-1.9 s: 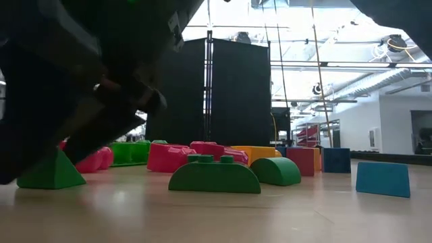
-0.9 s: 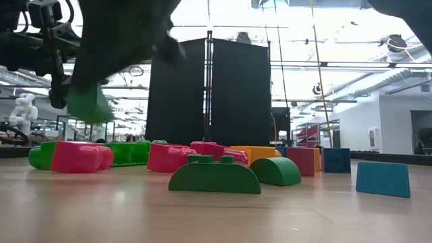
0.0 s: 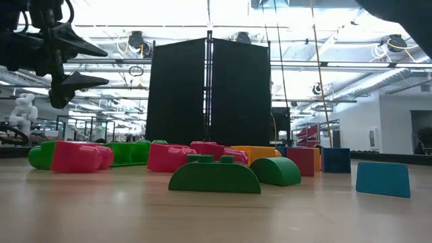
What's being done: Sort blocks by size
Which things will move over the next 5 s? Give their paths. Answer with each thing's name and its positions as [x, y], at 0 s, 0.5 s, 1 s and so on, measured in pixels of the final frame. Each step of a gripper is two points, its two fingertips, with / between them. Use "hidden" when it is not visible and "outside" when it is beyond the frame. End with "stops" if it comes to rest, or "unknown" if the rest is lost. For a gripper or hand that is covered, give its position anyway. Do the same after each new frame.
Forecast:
green arched brick with studs: [215, 176] [215, 176] [215, 176] [218, 177] [225, 178] [232, 175] hidden hidden hidden hidden hidden
robot's right gripper: outside outside [185, 28]/[181, 62] [146, 128]/[160, 137] [154, 167]/[169, 166] [216, 182]/[220, 169] [220, 207]/[224, 194] [141, 107]/[152, 111] outside outside outside

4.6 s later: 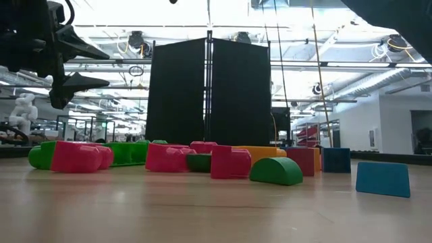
large red plastic brick: [230, 162] [230, 162] [230, 162] [230, 162] [230, 162] [238, 163] [260, 160] [223, 99] hidden hidden hidden
green half-cylinder block: [276, 171] [276, 171] [276, 171] [276, 171] [276, 171] [283, 171] [305, 173] stops
red cube: [300, 162] [300, 162] [300, 162] [300, 162] [300, 162] [300, 162] [318, 163] stops
yellow plastic brick: [257, 159] [257, 159] [257, 159] [257, 159] [257, 159] [259, 159] [235, 159] stops
yellow plastic brick: [300, 159] [300, 159] [300, 159] [300, 159] [300, 159] [300, 159] [294, 159] stops
robot's right gripper: outside outside [136, 16]/[147, 54] [212, 119]/[202, 120] [238, 143]/[206, 134] [255, 170]/[217, 158] [260, 189]/[241, 181] [210, 100]/[199, 98] outside outside outside

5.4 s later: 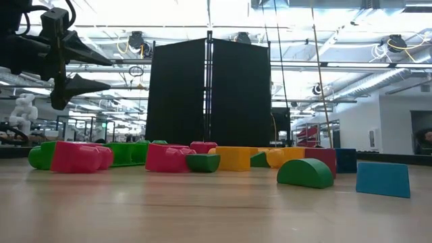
yellow plastic brick: [292, 159] [292, 159] [292, 159] [292, 159] hidden hidden hidden [301, 161] stops
robot's right gripper: outside outside [284, 110]/[317, 119] [274, 175]/[298, 162] [285, 197]/[303, 185] [281, 192]/[290, 187] [194, 91]/[207, 98] outside outside outside outside

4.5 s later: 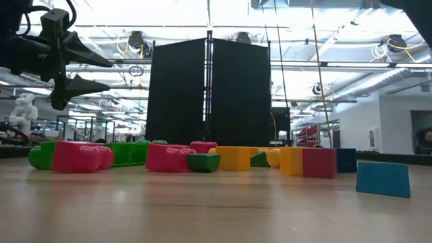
blue triangular block: [383, 180] [383, 180] [383, 180] [383, 180] [383, 180] [383, 180] [383, 180] [375, 179] [340, 176] [328, 173] [333, 169]
robot's right gripper: outside outside outside outside [361, 25]/[310, 44] [378, 112]/[321, 113] [369, 128]/[309, 130] [391, 177]/[323, 175] [333, 186]/[282, 180] [331, 145]/[294, 147] [327, 166]/[304, 166]

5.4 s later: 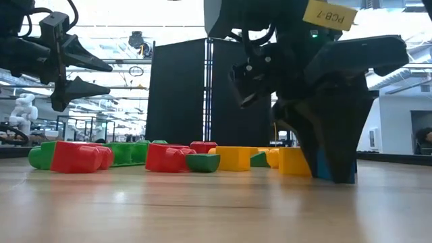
robot's right gripper: [337, 186]/[320, 181] [338, 177]/[328, 171] [321, 130]/[321, 133] [310, 135]/[320, 136] [333, 160]/[340, 155] [328, 177]/[332, 174] [308, 149]/[311, 149] outside outside outside [83, 13]/[99, 33]

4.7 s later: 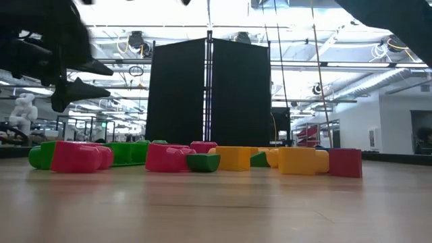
large red plastic brick: [81, 157] [81, 157] [82, 157] [97, 157] [133, 157] [153, 129] [138, 156] [138, 156] [140, 156] [164, 100] hidden
large red plastic brick: [169, 158] [169, 158] [169, 158] [169, 158] [171, 158] [201, 161] stops
dark green rounded block: [203, 163] [203, 163] [203, 163] [203, 163] [203, 163] [229, 164] stops
bright green plastic brick: [124, 154] [124, 154] [124, 154] [129, 154] hidden [147, 154] stops
robot's left gripper: [109, 94]/[112, 75] [109, 94]/[112, 75] [109, 96]/[112, 77] [109, 98]/[112, 80] [109, 100]/[112, 81] [109, 100]/[112, 82] [109, 100]/[112, 82] [109, 102]/[112, 84] stops
robot's right gripper: outside [94, 59]/[96, 64] [80, 115]/[72, 104] [89, 171]/[76, 154] [121, 179]/[117, 169] [115, 125]/[114, 121] [144, 81]/[138, 78] [130, 152]/[123, 139] [150, 172]/[148, 165] [164, 99]/[164, 100] outside

